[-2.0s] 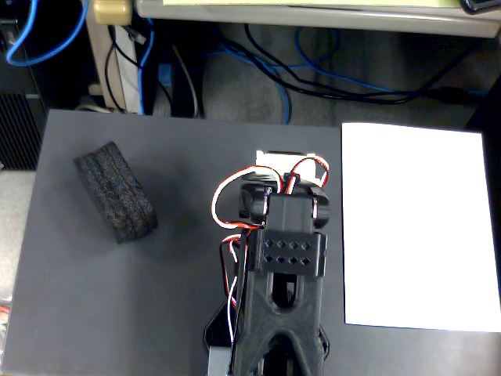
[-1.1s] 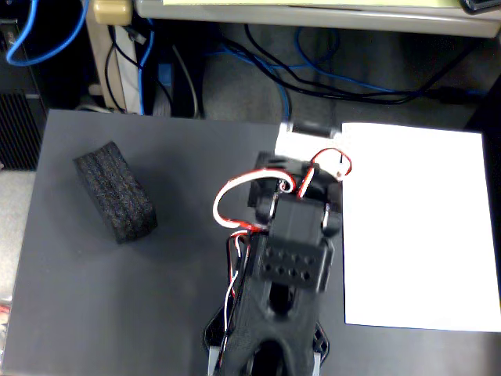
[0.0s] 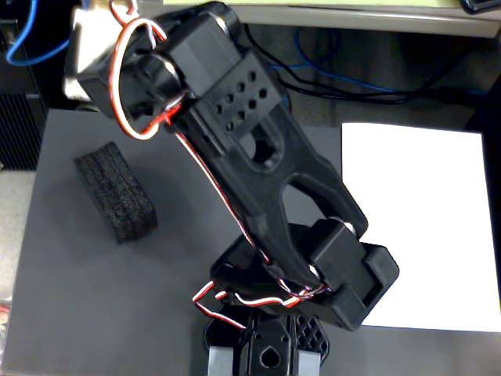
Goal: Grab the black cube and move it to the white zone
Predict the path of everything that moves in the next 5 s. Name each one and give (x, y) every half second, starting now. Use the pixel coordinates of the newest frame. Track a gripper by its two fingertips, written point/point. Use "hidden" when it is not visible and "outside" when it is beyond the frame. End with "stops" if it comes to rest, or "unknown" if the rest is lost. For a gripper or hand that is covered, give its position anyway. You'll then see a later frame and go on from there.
black foam block: (116, 192) (116, 192) (116, 192) (116, 192) (116, 192) (116, 192) (116, 191) (115, 190) (79, 184) hidden hidden
white robot gripper: (100, 85)/(110, 81) (95, 128)/(149, 96) (66, 165)/(155, 114) (56, 168)/(152, 134) (60, 186)/(158, 149) (64, 204)/(165, 165) (74, 212)/(156, 174) (86, 217)/(143, 182) (54, 204)/(112, 182) (229, 78)/(283, 71) (342, 90)/(385, 110)

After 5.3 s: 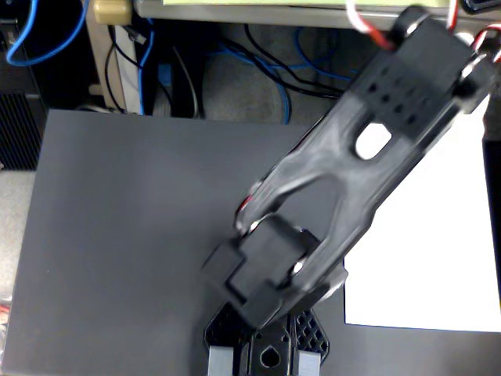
black foam block: hidden (435, 176) (440, 183) (438, 175) (420, 181) (423, 197) (419, 194) stops
white robot gripper: (410, 97)/(446, 134) (408, 146)/(437, 187) (413, 161)/(440, 207) (411, 155)/(440, 202) (400, 156)/(429, 202) (411, 167)/(440, 221) (411, 146)/(449, 227) (422, 85)/(475, 184) (397, 59)/(448, 114) outside outside

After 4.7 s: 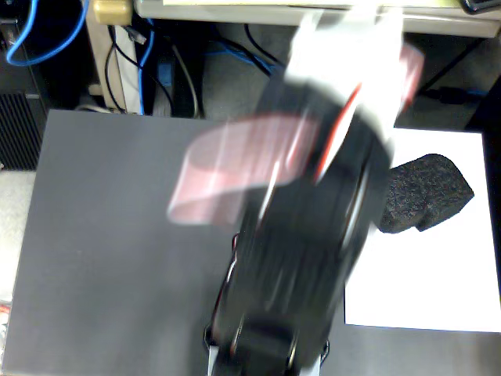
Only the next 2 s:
white robot gripper: outside outside (285, 98)/(291, 102) (281, 142)/(287, 145) (276, 187)/(283, 187)

